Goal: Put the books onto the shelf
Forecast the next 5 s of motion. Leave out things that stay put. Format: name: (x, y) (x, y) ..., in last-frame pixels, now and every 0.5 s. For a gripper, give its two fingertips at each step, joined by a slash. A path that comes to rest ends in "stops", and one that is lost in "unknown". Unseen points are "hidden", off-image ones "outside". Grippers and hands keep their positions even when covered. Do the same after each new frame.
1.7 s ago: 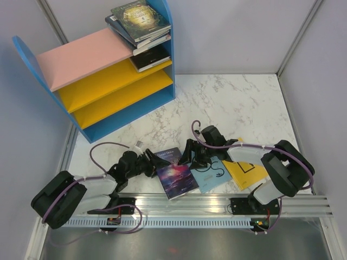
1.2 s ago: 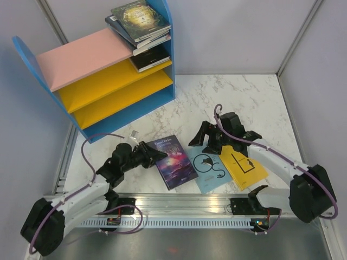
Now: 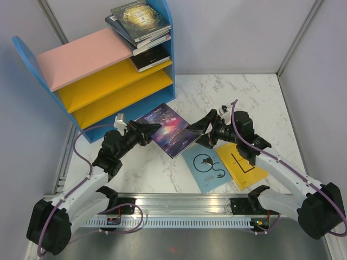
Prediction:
purple galaxy-cover book: (169, 129) (169, 126) (170, 122) (169, 116) (163, 100) (156, 88) (153, 78) (152, 67) (151, 57) (151, 55) (150, 54)
robot's left gripper: (160, 126)/(160, 124) (161, 121)/(160, 118) (162, 118)/(161, 116) (167, 132)/(169, 121) (149, 137)/(156, 130) (144, 152)/(152, 145) (140, 154)/(149, 147) (137, 153)/(147, 148) stops
robot's right gripper: (187, 128)/(192, 139) (187, 125)/(187, 128) (187, 123)/(187, 125) (189, 119)/(189, 122) (186, 105)/(186, 108) (176, 90)/(176, 92) (173, 77)/(174, 80) (167, 64)/(167, 67) (164, 48)/(164, 58) (167, 57)/(168, 69) (167, 60)/(167, 63)

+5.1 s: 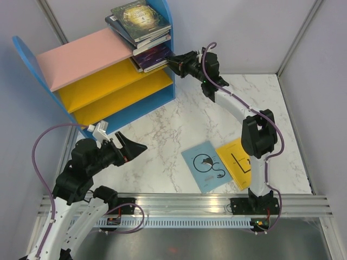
light blue book: (207, 167) (207, 167) (207, 167) (207, 167) (207, 167) (208, 166) (210, 165) (200, 153) (190, 139) (180, 126) (177, 122)
robot's left gripper: (135, 152)/(146, 146) (130, 153)/(141, 147) (128, 154)/(141, 148) (141, 156)/(153, 149) (169, 176)/(182, 170) (193, 173)/(204, 165) (201, 171)/(210, 163) (209, 162)/(209, 162) (187, 141)/(188, 140) (177, 130)/(177, 129) (175, 128)/(175, 127)
robot's right gripper: (166, 59)/(166, 61) (160, 54)/(160, 57) (165, 58)/(166, 71) (184, 80)/(188, 92) (209, 146)/(222, 153) (214, 163)/(228, 168) (213, 164)/(225, 169) (204, 155)/(213, 162) (200, 128)/(209, 138) (200, 127)/(207, 138) (194, 127)/(202, 138)

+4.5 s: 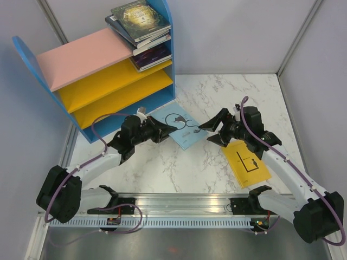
light blue book: (179, 125) (177, 122) (175, 119) (172, 114) (166, 101) (160, 89) (156, 83) (155, 83) (154, 83) (153, 82) (152, 80)
robot's left gripper: (176, 129)/(176, 129) (175, 127)/(175, 127) (174, 125)/(174, 125) (173, 123)/(173, 121) (157, 133)/(163, 123) (142, 145)/(149, 136) (134, 146)/(143, 137) (133, 145)/(143, 137) (133, 146)/(144, 137) (132, 147)/(142, 139) (127, 152)/(137, 143)
robot's right gripper: (200, 127)/(207, 138) (194, 127)/(201, 138) (193, 123)/(196, 129) (193, 116)/(193, 118) (186, 106)/(186, 108) (178, 88)/(178, 89) (169, 80)/(170, 81) (169, 72)/(171, 84) (171, 83)/(175, 95) (164, 91)/(165, 94) (160, 88)/(160, 89)

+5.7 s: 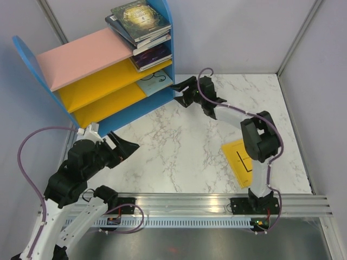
yellow book: (246, 162) (246, 162) (246, 162) (246, 162) (228, 157) (197, 148) (196, 147) (196, 148) (196, 149) stops
robot's left gripper: (126, 153)/(138, 145) (147, 156)/(158, 149) (150, 163)/(159, 157) (145, 170)/(154, 165) (144, 172)/(153, 166) (146, 176)/(157, 168) (153, 149)/(165, 143) (163, 142)/(175, 138) (176, 154)/(188, 151) (174, 157)/(186, 154) (179, 158)/(189, 154)
robot's right gripper: (171, 87)/(175, 97) (242, 108)/(247, 120) (268, 146)/(273, 158) (263, 161)/(268, 171) (246, 156)/(253, 165) (206, 152)/(212, 160) (216, 155)/(223, 162) (220, 161)/(226, 168) (212, 153)/(219, 159) (209, 149)/(215, 155) (207, 149)/(212, 155)

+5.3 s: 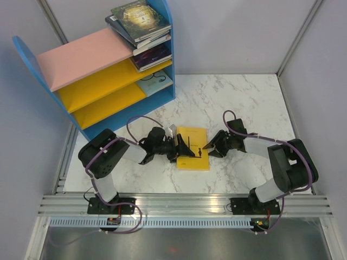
yellow book: (192, 148) (193, 147) (185, 134) (179, 126) (174, 119) (170, 116) (164, 108) (157, 93) (155, 77) stops
robot's left gripper: (187, 160)/(195, 155) (190, 158)/(191, 157) (184, 146)/(185, 145) (183, 133)/(184, 131) (178, 130)/(178, 129) (177, 125)/(177, 123) (163, 146)/(169, 133) (143, 155)/(151, 144) (131, 156)/(142, 146) (115, 160)/(125, 149) (117, 160)/(128, 149)
robot's right gripper: (204, 150)/(209, 156) (202, 147)/(209, 155) (201, 136)/(212, 148) (189, 130)/(196, 143) (191, 125)/(193, 131) (187, 117)/(188, 119) (182, 108)/(182, 110) (174, 93)/(175, 95) (170, 77)/(170, 78) (165, 73)/(166, 80) (177, 80)/(179, 91)

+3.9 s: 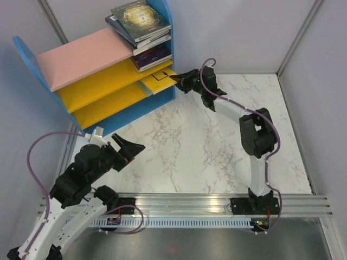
robot's left gripper: (134, 156)/(143, 146) (116, 159)/(126, 149) (116, 160)/(127, 149) (118, 160)/(129, 149) (119, 159)/(131, 149) (123, 151)/(139, 142) (124, 142)/(142, 138) (119, 133)/(137, 132) (113, 130)/(130, 127) (112, 127)/(128, 124) (113, 125)/(130, 124)
robot's right gripper: (171, 77)/(171, 79) (165, 74)/(166, 77) (175, 77)/(177, 88) (174, 84)/(176, 93) (177, 90)/(179, 99) (197, 90)/(203, 97) (220, 121)/(231, 126) (241, 135)/(254, 139) (245, 139)/(259, 144) (243, 139)/(260, 146) (243, 132)/(260, 141)

